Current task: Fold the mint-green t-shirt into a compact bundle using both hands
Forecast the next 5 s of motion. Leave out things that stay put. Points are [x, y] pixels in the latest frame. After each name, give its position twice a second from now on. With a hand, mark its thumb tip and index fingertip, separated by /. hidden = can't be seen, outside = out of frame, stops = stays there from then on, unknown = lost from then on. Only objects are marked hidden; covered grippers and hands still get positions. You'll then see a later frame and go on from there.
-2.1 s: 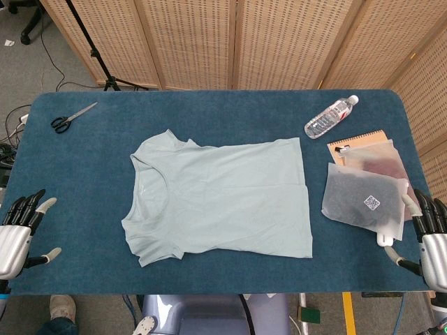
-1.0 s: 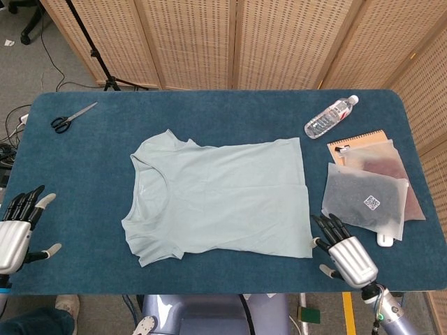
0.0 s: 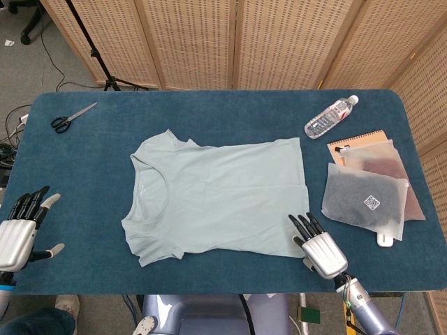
left robot hand: [64, 245]/[59, 195] [64, 245]/[60, 195] [64, 245]/[61, 196] [72, 248]/[74, 204] [89, 255]/[102, 223] [117, 261]/[124, 251] [126, 255]/[133, 246] [136, 253]/[141, 245] [133, 252]/[138, 243] stops
right robot hand: [304, 260]/[295, 241] [309, 258]/[299, 241] [308, 255]/[299, 243] stops

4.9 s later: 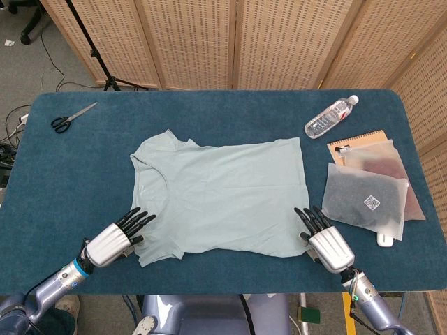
mint-green t-shirt: [219, 198] [218, 199] [212, 213] [207, 234] [203, 249] [203, 245] [203, 232] [203, 222] [203, 217] stops
left robot hand: [134, 248]/[140, 243] [131, 252]/[135, 248] [125, 279]/[129, 276] [115, 302]/[119, 300] [107, 314]/[112, 311] [110, 293]/[115, 289] [116, 245]/[120, 238] [123, 212]/[128, 205] [125, 197]/[129, 190] [122, 191]/[126, 184] [123, 191]/[126, 185]
right robot hand: [308, 251]/[303, 241] [304, 257]/[299, 248] [299, 285]/[292, 277] [296, 310]/[289, 303] [297, 323]/[289, 317] [295, 300]/[289, 292] [293, 248]/[289, 237] [293, 219]/[290, 209] [296, 204]/[294, 196] [299, 198]/[297, 191] [303, 201]/[300, 182]

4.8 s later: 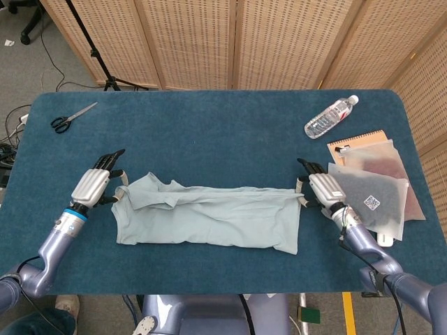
left robot hand: [123, 191]/[126, 185] [123, 192]/[126, 185] [124, 196]/[127, 172] [128, 203]/[133, 161] [154, 211]/[164, 170] [170, 213]/[183, 173] [173, 208]/[183, 169] [169, 199]/[181, 161] [164, 189]/[180, 152] [157, 177]/[172, 140] [153, 177]/[168, 137]
right robot hand: [300, 198]/[298, 191] [306, 206]/[302, 167] [319, 222]/[314, 175] [330, 236]/[326, 186] [331, 236]/[327, 186] [332, 235]/[329, 185] [334, 234]/[330, 184] [334, 233]/[332, 183] [335, 232]/[333, 182] stops

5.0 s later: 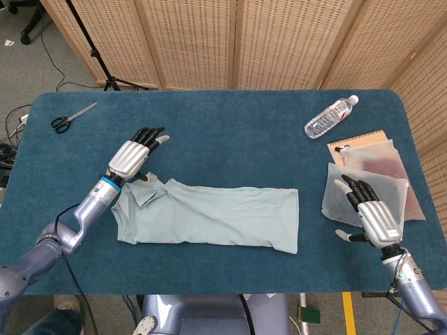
left robot hand: [153, 177]/[168, 137] [149, 198]/[167, 160] [146, 208]/[165, 171] [144, 201]/[161, 164] [142, 185]/[158, 149] [141, 178]/[155, 141] [134, 173]/[146, 134] [117, 191]/[133, 154] [115, 199]/[125, 181] [116, 202]/[124, 190] [116, 205]/[125, 194]

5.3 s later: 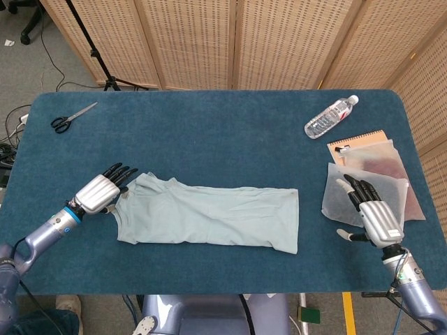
mint-green t-shirt: [205, 215] [205, 215] [205, 215] [205, 215] [205, 215] [205, 215] [205, 215] [205, 215] [194, 213] [155, 208] [117, 204]
left robot hand: [116, 207]/[125, 197] [114, 207]/[125, 197] [113, 208]/[124, 198] [114, 208]/[125, 199] [114, 208]/[125, 200] [116, 207]/[125, 201] [118, 206]/[125, 201] [118, 205]/[124, 200] [103, 203]/[109, 197] [63, 198]/[68, 189] [27, 193]/[31, 183]

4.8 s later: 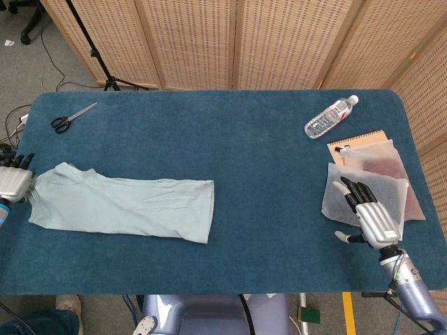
mint-green t-shirt: [120, 204] [112, 204] [121, 203] [133, 203] [143, 203] [149, 204] [153, 204] stops
left robot hand: [29, 195]/[33, 184] [24, 191]/[28, 180] [53, 182]/[57, 171] [90, 180]/[96, 170] [124, 189]/[131, 181] [151, 199]/[158, 191] [169, 204]/[177, 198] [179, 207]/[186, 200] [183, 204]/[195, 194] [184, 198]/[210, 176] [163, 200]/[189, 179]
right robot hand: [335, 232]/[334, 182] [335, 232]/[334, 182] [335, 233]/[334, 183] [337, 233]/[336, 182] [339, 232]/[339, 181] [340, 231]/[341, 179] [342, 230]/[343, 178] [343, 230]/[345, 177] [343, 231]/[345, 178] stops

